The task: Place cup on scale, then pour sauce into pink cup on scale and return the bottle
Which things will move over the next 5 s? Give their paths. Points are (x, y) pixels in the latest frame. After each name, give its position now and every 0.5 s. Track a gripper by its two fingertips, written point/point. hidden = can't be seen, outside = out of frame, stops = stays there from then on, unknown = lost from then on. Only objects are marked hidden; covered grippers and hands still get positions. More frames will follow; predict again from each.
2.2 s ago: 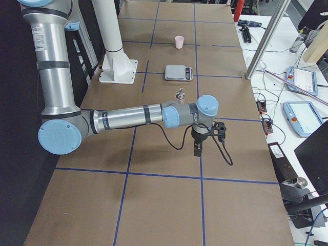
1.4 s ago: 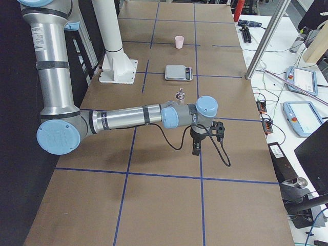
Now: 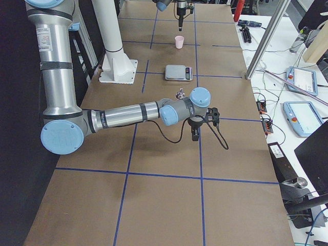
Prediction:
pink cup: (179, 42) (179, 42) (179, 42) (178, 46) (176, 54) (176, 59) (176, 64) stops
robot's left gripper: (180, 28)/(179, 32) (177, 34)/(176, 38) (178, 38)/(177, 42) (178, 41)/(178, 41) (174, 51)/(174, 51) (174, 63)/(174, 63) (173, 64)/(173, 64) (173, 61)/(174, 64) (173, 46)/(173, 50) (177, 36)/(177, 39) (180, 33)/(181, 37)
robot's right gripper: (192, 124)/(194, 139) (191, 125)/(193, 140) (191, 126)/(192, 141) (191, 126)/(192, 141) (191, 125)/(192, 140) (191, 125)/(192, 140) (191, 125)/(192, 140) (191, 125)/(192, 140) (190, 122)/(191, 137) (175, 103)/(177, 117) (165, 96)/(166, 107)

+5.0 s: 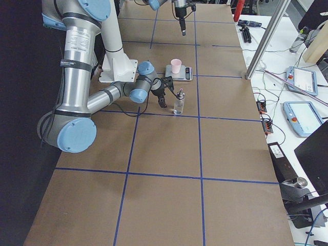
clear glass sauce bottle with metal spout: (179, 104) (179, 104) (179, 104) (179, 104) (179, 104) (179, 104) (179, 104) (179, 104) (179, 104) (179, 103) (180, 92)
robot's left gripper: (181, 33)/(181, 37) (184, 32)/(185, 36) (190, 22)/(188, 28) (196, 8)/(192, 16) (199, 3)/(194, 10) stops
robot's right gripper: (165, 96)/(166, 107) (168, 95)/(167, 106) (172, 94)/(172, 105) (173, 97)/(172, 107) (174, 100)/(172, 110) (174, 102)/(173, 112) (177, 101)/(176, 111) (180, 101)/(179, 111) (181, 101)/(179, 111) (181, 102)/(180, 111) (183, 93)/(182, 100)

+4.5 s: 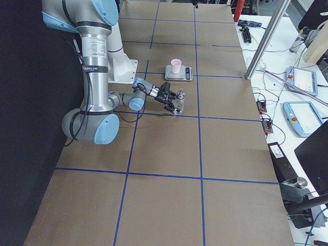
clear glass sauce bottle with metal spout: (179, 104) (180, 93) (181, 83) (182, 73) (181, 69) (180, 71) (179, 73) (180, 72) (181, 71) (182, 70) (183, 69)
robot's right gripper: (181, 102)/(180, 111) (182, 95)/(182, 101) (183, 84)/(183, 90) (183, 75)/(184, 79) (182, 73)/(184, 74) (181, 76)/(184, 75) (180, 79)/(183, 75) (181, 78)/(184, 73) (183, 76)/(186, 69) (184, 75)/(187, 67) (185, 73)/(188, 64)

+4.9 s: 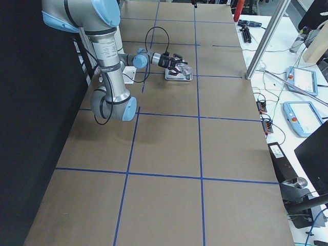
clear glass sauce bottle with metal spout: (183, 69) (183, 69) (183, 68) (182, 68) (182, 69) (181, 70) (179, 78) (178, 88) (177, 97) (177, 100) (176, 103)
robot's right gripper: (185, 73)/(188, 65) (186, 72)/(188, 63) (186, 71)/(189, 62) (185, 72)/(188, 64) (184, 75)/(187, 69) (182, 76)/(184, 74) (182, 75)/(183, 80) (180, 90)/(180, 97) (180, 98)/(179, 105) (180, 102)/(179, 109) (179, 103)/(179, 111)

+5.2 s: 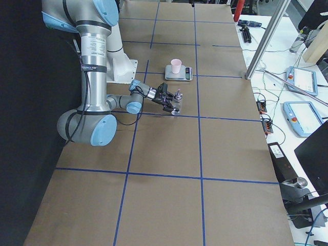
robot's left gripper: (196, 1)/(191, 7) (196, 1)/(192, 7) (196, 1)/(192, 7) (196, 1)/(192, 7) (196, 1)/(192, 7) (196, 1)/(192, 8) (196, 1)/(191, 8) (194, 4)/(190, 10) outside/(192, 2) outside outside
robot's right gripper: (179, 104)/(179, 111) (179, 102)/(177, 112) (174, 102)/(173, 112) (164, 107)/(164, 117) (159, 116)/(159, 128) (163, 122)/(163, 134) (185, 121)/(187, 133) (211, 117)/(216, 128) (205, 132)/(212, 146) (190, 142)/(197, 158) (186, 145)/(193, 161)

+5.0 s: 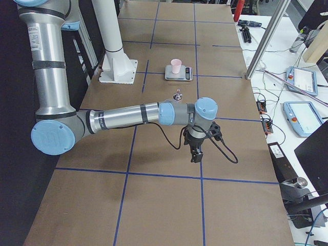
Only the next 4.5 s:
robot's right gripper: (186, 145)/(192, 161) (185, 148)/(191, 164) (182, 151)/(188, 167) (181, 152)/(186, 168) (180, 156)/(185, 174) stops

